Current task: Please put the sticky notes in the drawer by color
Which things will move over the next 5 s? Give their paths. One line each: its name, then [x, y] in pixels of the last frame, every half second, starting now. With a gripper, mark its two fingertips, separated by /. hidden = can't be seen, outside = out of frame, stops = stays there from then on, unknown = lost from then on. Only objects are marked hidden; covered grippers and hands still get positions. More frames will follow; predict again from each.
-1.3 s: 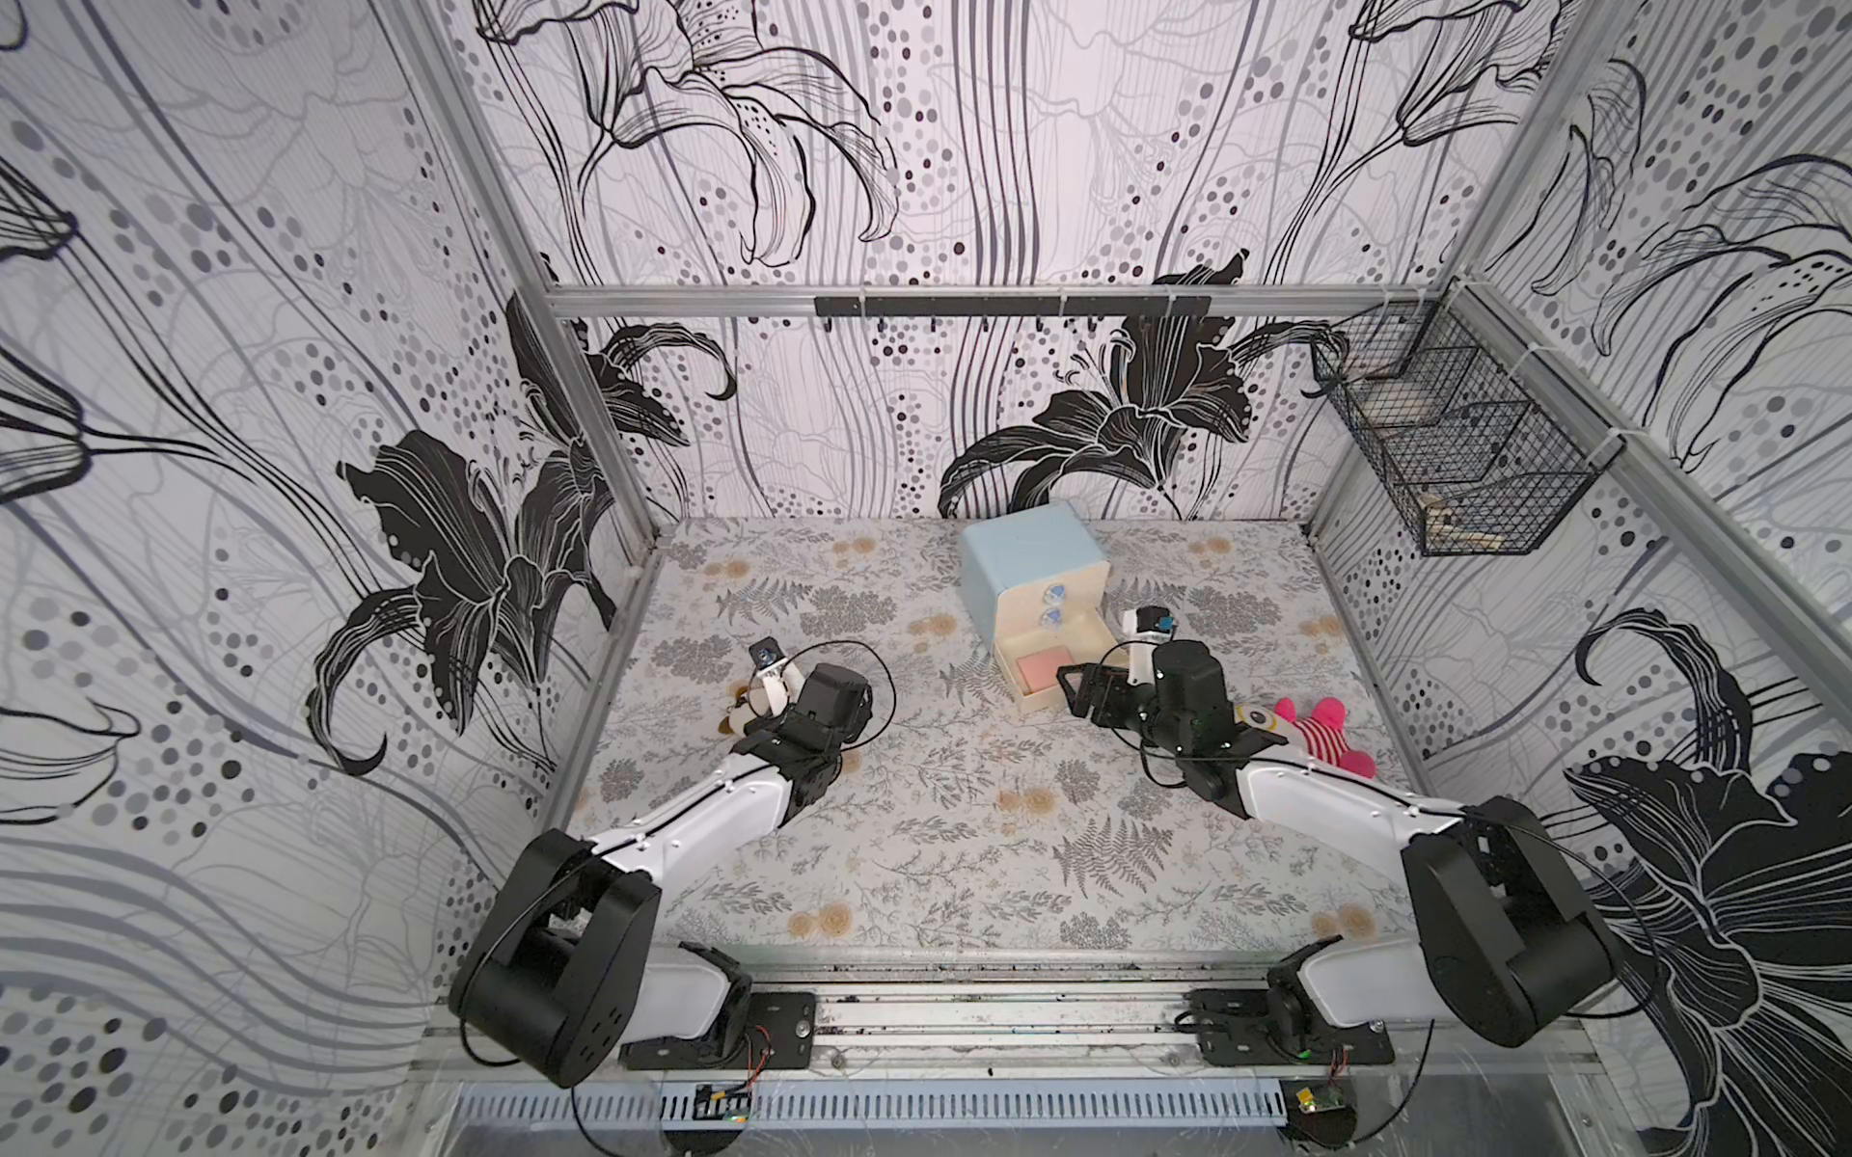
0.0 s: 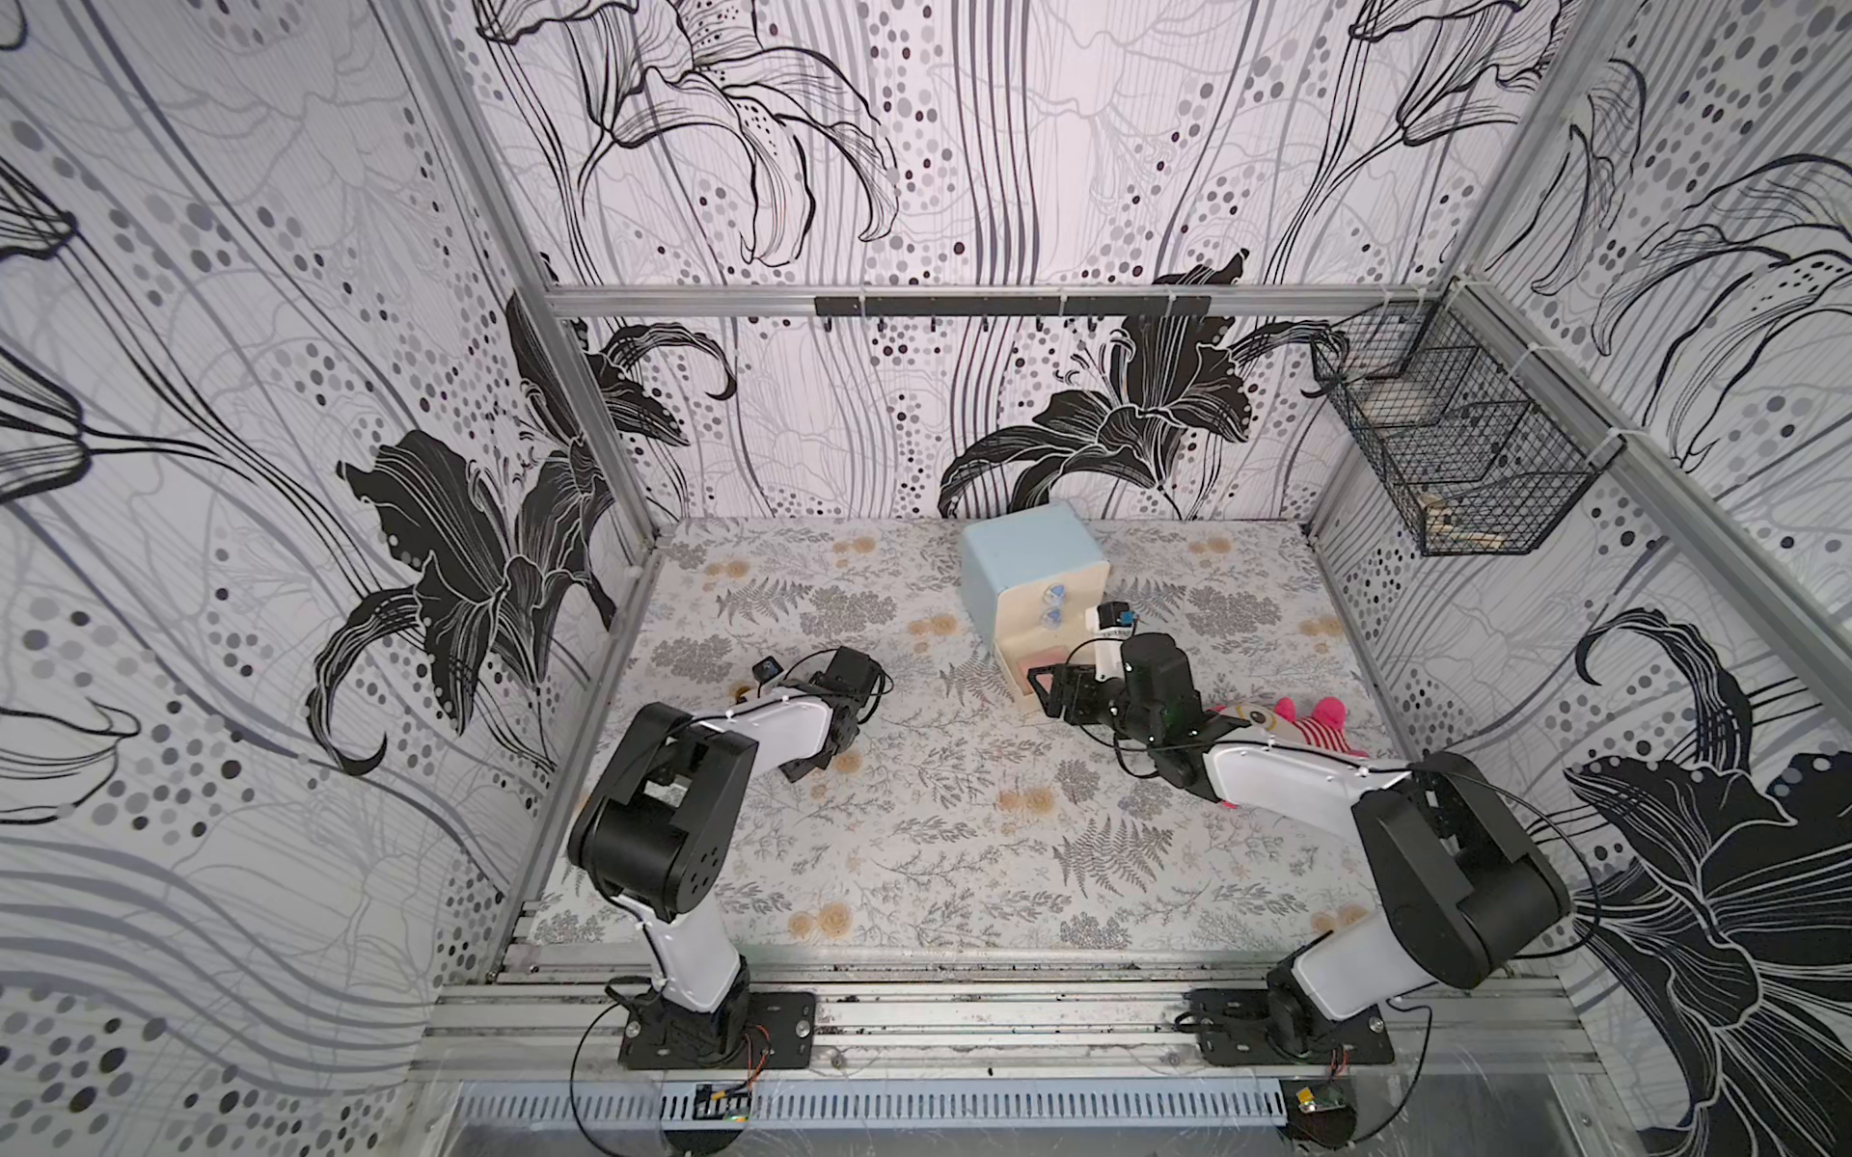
pink sticky note pad: hidden hidden hidden hidden [919, 671] [942, 669] [972, 664] [1078, 656] stops
robot's left gripper: [786, 757]/[822, 730] [790, 757]/[823, 732] [800, 751]/[833, 726] [852, 691]/[883, 665] [903, 667]/[931, 639] [919, 664]/[946, 636] [901, 653]/[952, 613] [922, 626]/[982, 633] [995, 655]/[1049, 689] [993, 655]/[1047, 689] [966, 622]/[1028, 629]
robot's right gripper: [1030, 675]/[1072, 675] [1030, 675]/[1071, 675] [1027, 673]/[1067, 674] [960, 696]/[991, 699] [929, 670]/[954, 679] [932, 669]/[939, 672] [953, 674]/[958, 676] [1081, 677]/[1087, 680] [1075, 657]/[1080, 661] [1068, 635]/[1092, 652] [1103, 647]/[1136, 665]

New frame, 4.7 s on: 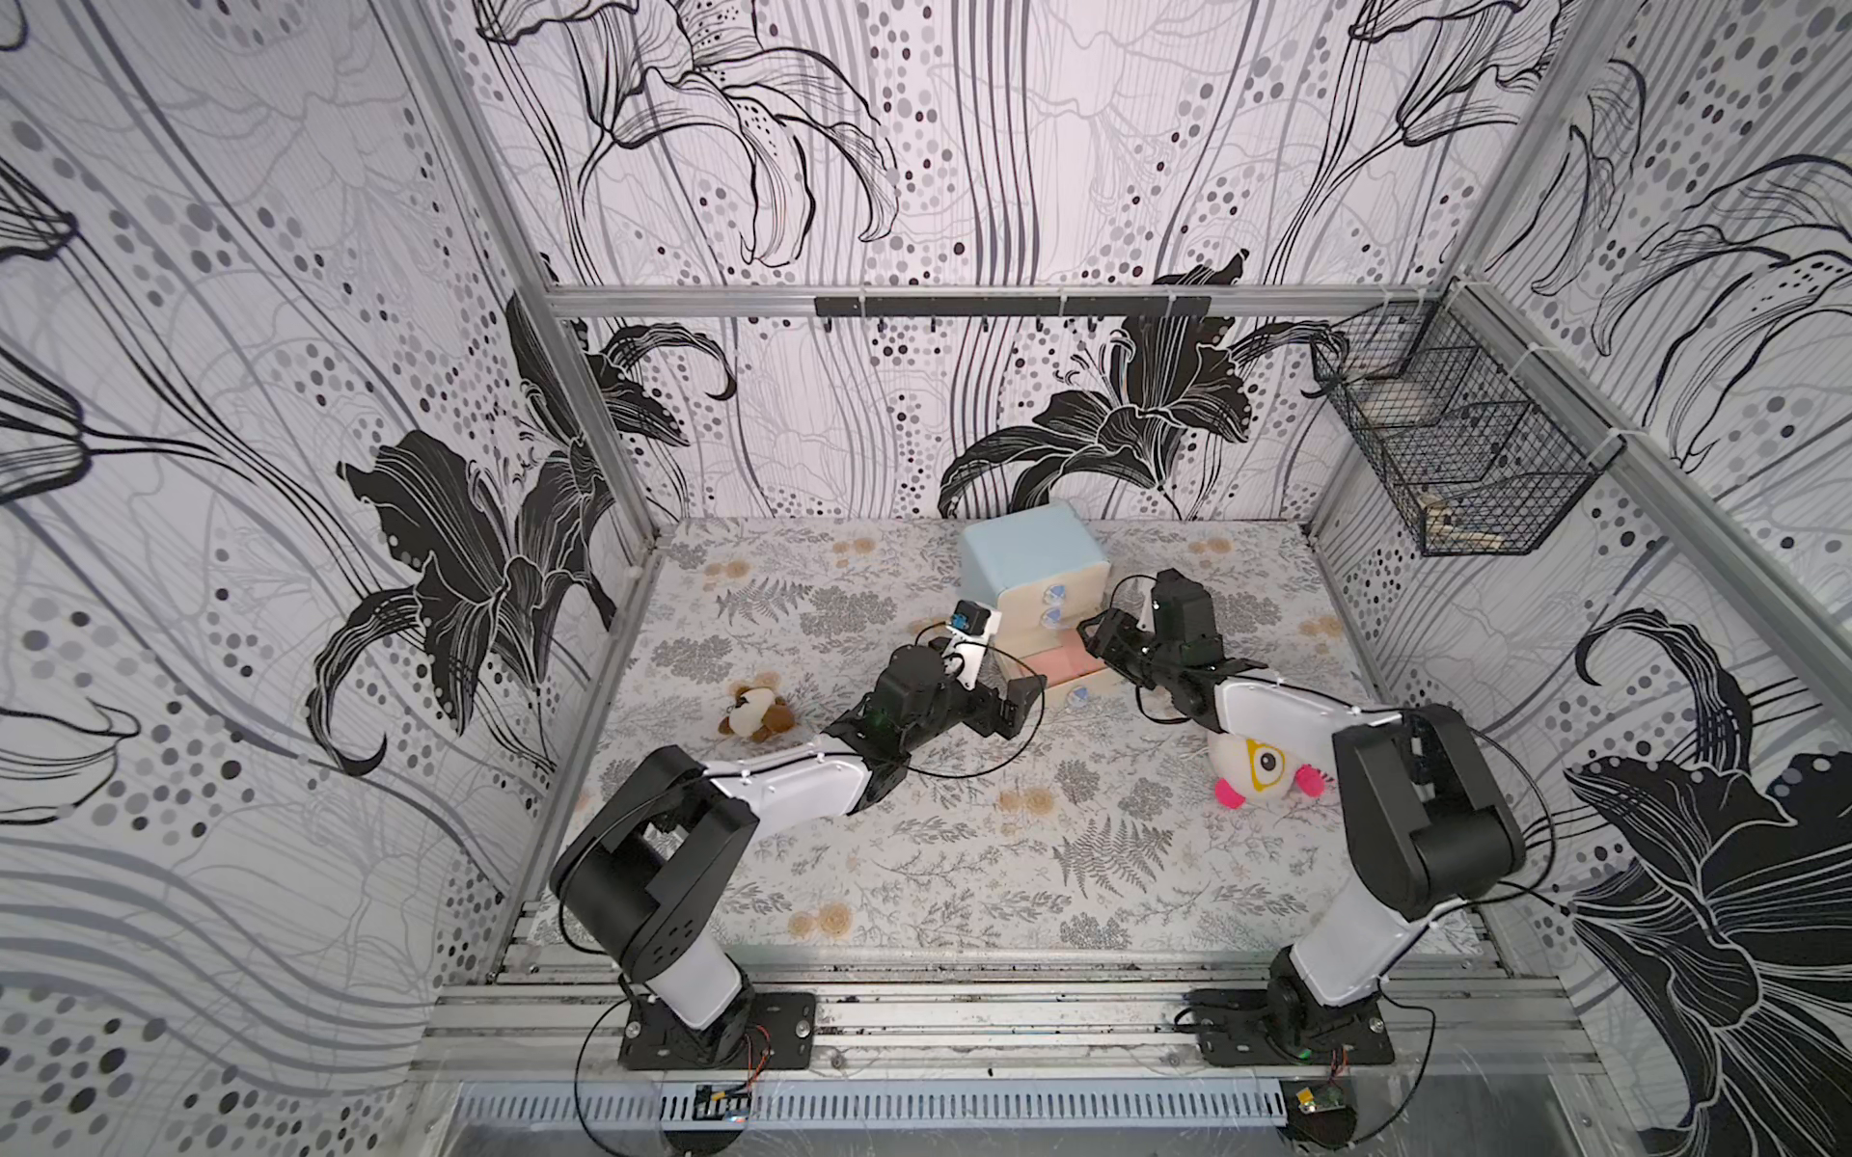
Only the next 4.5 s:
cream drawer with blue knob: [1062, 662] [1062, 662] [1062, 662] [1060, 659] [1052, 644] [1046, 634] stops
robot's left gripper: [988, 649]/[1044, 681] [950, 592]/[1007, 577] [958, 589]/[1004, 565] [966, 586]/[1003, 566] [970, 586]/[1006, 568] [971, 586]/[1006, 568] [957, 594]/[1006, 574] [872, 599]/[941, 600] [728, 660]/[806, 649] [713, 689]/[786, 676]
robot's right gripper: [1081, 626]/[1107, 644] [1109, 685]/[1147, 701] [1096, 719]/[1113, 725] [1082, 706]/[1086, 707] [1068, 668]/[1071, 670] [1056, 643]/[1062, 645] [1071, 647]/[1095, 657] [1147, 647]/[1216, 652] [1225, 695]/[1302, 708] [1207, 690]/[1278, 695]

